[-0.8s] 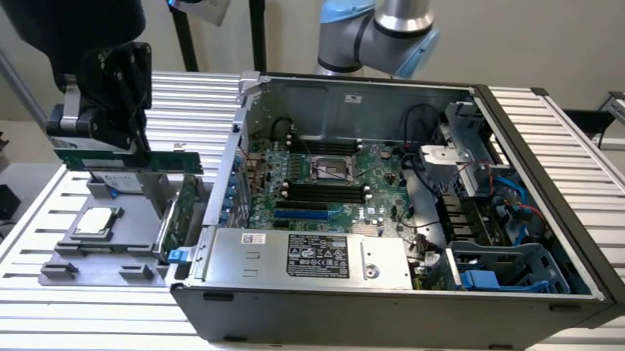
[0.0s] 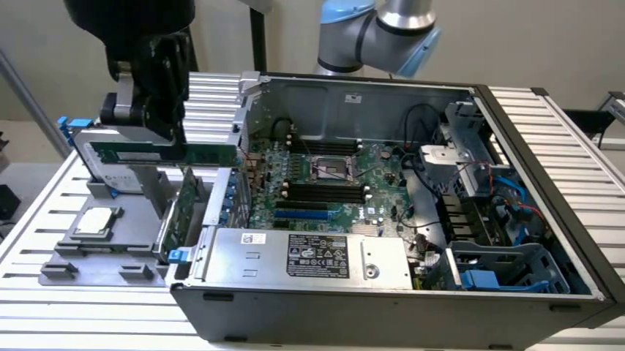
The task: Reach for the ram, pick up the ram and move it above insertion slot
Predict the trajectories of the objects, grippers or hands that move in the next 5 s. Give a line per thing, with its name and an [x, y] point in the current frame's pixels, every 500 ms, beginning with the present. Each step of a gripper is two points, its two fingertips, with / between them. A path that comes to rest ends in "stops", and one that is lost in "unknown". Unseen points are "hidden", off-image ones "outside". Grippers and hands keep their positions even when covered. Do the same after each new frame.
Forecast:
green RAM stick: [164, 154] [188, 153] [211, 151] [232, 147] [253, 143] [273, 137] [285, 127] [295, 122] [306, 118] [318, 119] [327, 119]
gripper: [193, 150]/[193, 152] [218, 148]/[218, 151] [242, 148]/[242, 151] [266, 147]/[266, 149] [285, 142]/[286, 145] [298, 134]/[298, 136] [307, 125]/[307, 127] [315, 119]/[315, 121] [323, 115]/[323, 117] [334, 115]/[334, 116] [350, 119]/[350, 121]

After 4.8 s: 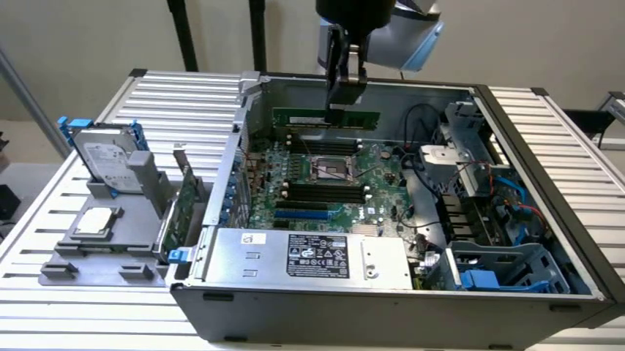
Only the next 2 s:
green RAM stick: [325, 119] [329, 120] [333, 122] [337, 123] [341, 124]
gripper: [343, 117]/[344, 119] [357, 122]/[357, 124] stops

